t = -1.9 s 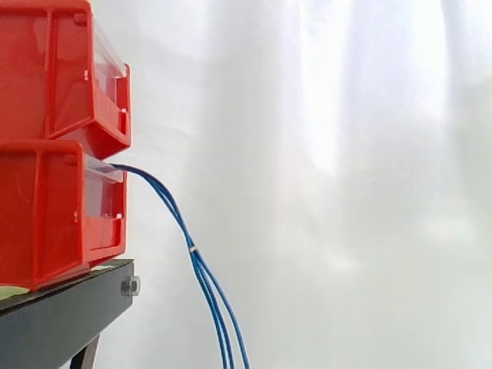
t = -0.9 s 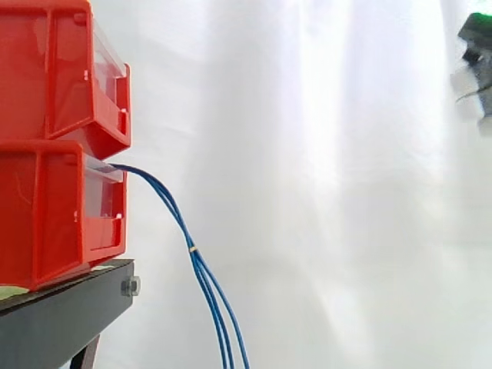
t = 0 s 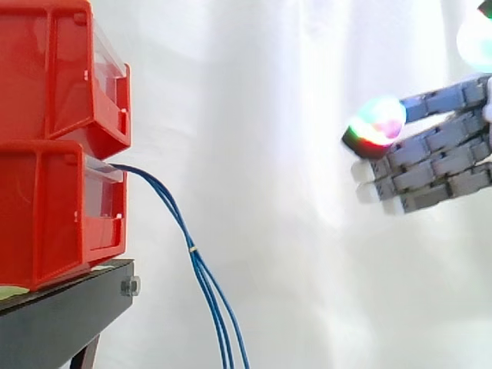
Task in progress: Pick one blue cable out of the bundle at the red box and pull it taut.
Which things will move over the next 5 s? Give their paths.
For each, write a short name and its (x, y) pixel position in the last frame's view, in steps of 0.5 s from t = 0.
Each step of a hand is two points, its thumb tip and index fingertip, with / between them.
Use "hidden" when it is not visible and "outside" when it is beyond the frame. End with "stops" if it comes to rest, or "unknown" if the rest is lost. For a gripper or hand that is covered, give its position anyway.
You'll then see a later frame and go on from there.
blue cable: (194, 248) (194, 248) (194, 248) (194, 248) (194, 248) (197, 246) (203, 245) (208, 242) (215, 236) (223, 227) (226, 217)
blue cable: (190, 251) (190, 251) (190, 251) (190, 251) (190, 251) (194, 249) (200, 247) (205, 244) (213, 238) (221, 228) (224, 219)
blue cable: (192, 249) (192, 249) (192, 249) (192, 249) (192, 249) (196, 248) (202, 246) (207, 244) (215, 237) (222, 228) (225, 218)
five-fingered robot hand: (470, 45)/(372, 125) (449, 88)/(335, 163) (404, 143)/(295, 205) (375, 174)/(269, 232) (355, 208)/(250, 260) (324, 223)/(226, 273) (282, 226)/(194, 274) (251, 233)/(177, 275) (245, 225)/(185, 266) (238, 214)/(193, 249) (233, 204)/(197, 232)

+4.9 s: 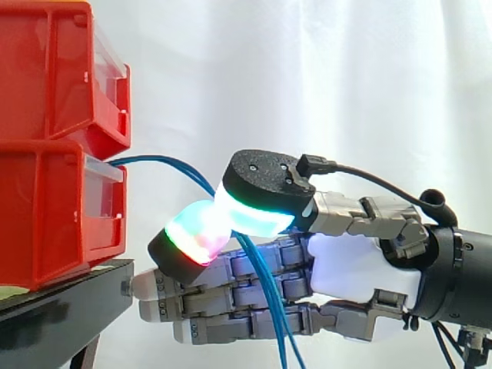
blue cable: (225, 217) (228, 220) (228, 223) (228, 222) (230, 223) (234, 225) (232, 232) (230, 239) (235, 235) (246, 225) (257, 215)
blue cable: (224, 218) (226, 221) (227, 224) (226, 224) (228, 225) (232, 227) (230, 233) (228, 240) (233, 235) (243, 224) (253, 213)
blue cable: (224, 218) (227, 221) (228, 224) (227, 223) (229, 224) (234, 226) (231, 233) (229, 239) (234, 236) (244, 225) (254, 214)
five-fingered robot hand: (232, 208)/(198, 231) (238, 192)/(192, 234) (225, 203)/(195, 236) (233, 180)/(193, 237) (232, 180)/(195, 236) (223, 197)/(199, 234) (229, 198)/(203, 248) (235, 200)/(206, 263) (244, 197)/(215, 262) (254, 191)/(226, 251) (264, 184)/(238, 239)

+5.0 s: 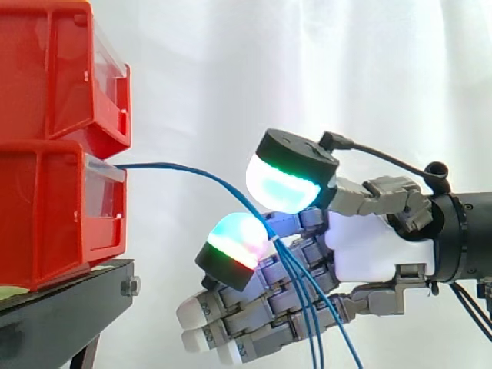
blue cable: (257, 215) (255, 222) (254, 228) (251, 233) (259, 231) (273, 224) (298, 208) (296, 205) (294, 207) (301, 207) (308, 211)
blue cable: (253, 213) (252, 220) (251, 228) (249, 233) (256, 232) (268, 225) (291, 207) (286, 200) (286, 201) (294, 204) (301, 209)
blue cable: (254, 214) (253, 221) (252, 228) (250, 233) (258, 231) (271, 225) (294, 207) (289, 201) (289, 203) (296, 205) (304, 210)
five-fingered robot hand: (264, 184)/(238, 239) (271, 204)/(246, 260) (278, 224)/(254, 280) (285, 248)/(262, 303) (289, 245)/(267, 289) (291, 229)/(272, 260) (294, 193)/(280, 221) (299, 184)/(279, 222) (291, 181)/(282, 226) (291, 184)/(282, 221) (299, 189)/(292, 226)

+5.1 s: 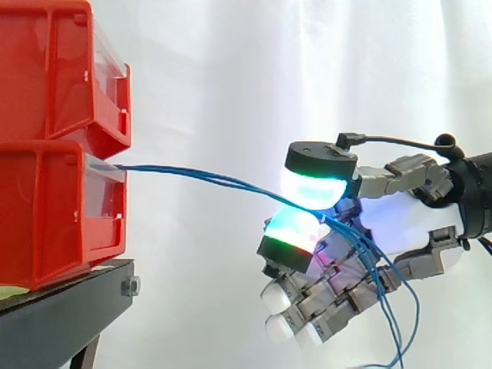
blue cable: (309, 211) (298, 198) (297, 194) (298, 197) (300, 198) (298, 198) (298, 198) (299, 196) (288, 196) (285, 184) (286, 181)
blue cable: (303, 210) (269, 218) (198, 231) (194, 236) (198, 232) (199, 233) (198, 233) (197, 234) (194, 235) (186, 239) (191, 238)
blue cable: (305, 211) (292, 195) (289, 193) (290, 194) (291, 199) (291, 198) (292, 198) (296, 197) (280, 202) (221, 235) (230, 235)
five-fingered robot hand: (301, 190)/(294, 228) (332, 215)/(288, 218) (317, 196)/(288, 218) (309, 184)/(288, 220) (311, 195)/(291, 222) (329, 219)/(290, 225) (313, 196)/(288, 220) (311, 190)/(291, 217) (322, 198)/(294, 218) (316, 173)/(287, 220) (305, 169)/(288, 215)

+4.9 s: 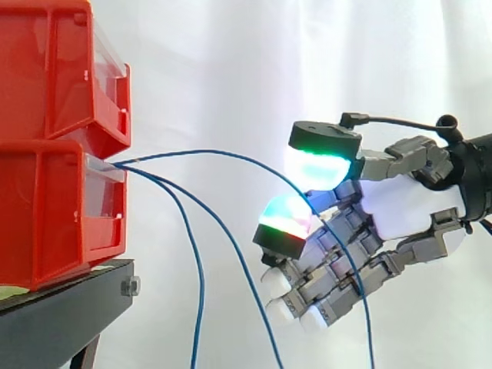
blue cable: (286, 181) (286, 181) (286, 181) (287, 181) (288, 180) (289, 180) (290, 181) (292, 181) (294, 181) (296, 181) (304, 189)
five-fingered robot hand: (304, 170)/(288, 215) (307, 165)/(288, 215) (317, 182)/(289, 215) (321, 192)/(289, 214) (317, 192)/(289, 212) (315, 189)/(289, 210) (313, 184)/(289, 210) (311, 180)/(290, 209) (308, 175)/(290, 207) (303, 169)/(290, 204) (318, 180)/(307, 215)

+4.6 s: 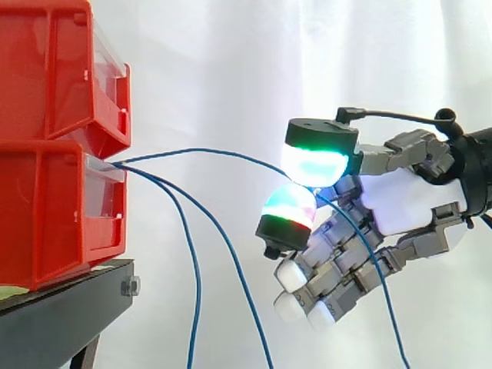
blue cable: (297, 181) (306, 191) (316, 201) (319, 215) (315, 234) (311, 233) (308, 202) (306, 191) (305, 194) (304, 200) (250, 221)
blue cable: (225, 236) (225, 236) (225, 237) (224, 237) (224, 237) (223, 238) (223, 238) (223, 238) (223, 238) (223, 238) (211, 240)
five-fingered robot hand: (302, 168)/(291, 204) (321, 183)/(311, 218) (341, 199)/(332, 232) (357, 219)/(351, 252) (368, 247)/(368, 282) (362, 245)/(361, 280) (329, 198)/(320, 233) (319, 182)/(310, 216) (320, 187)/(310, 220) (324, 196)/(312, 229) outside

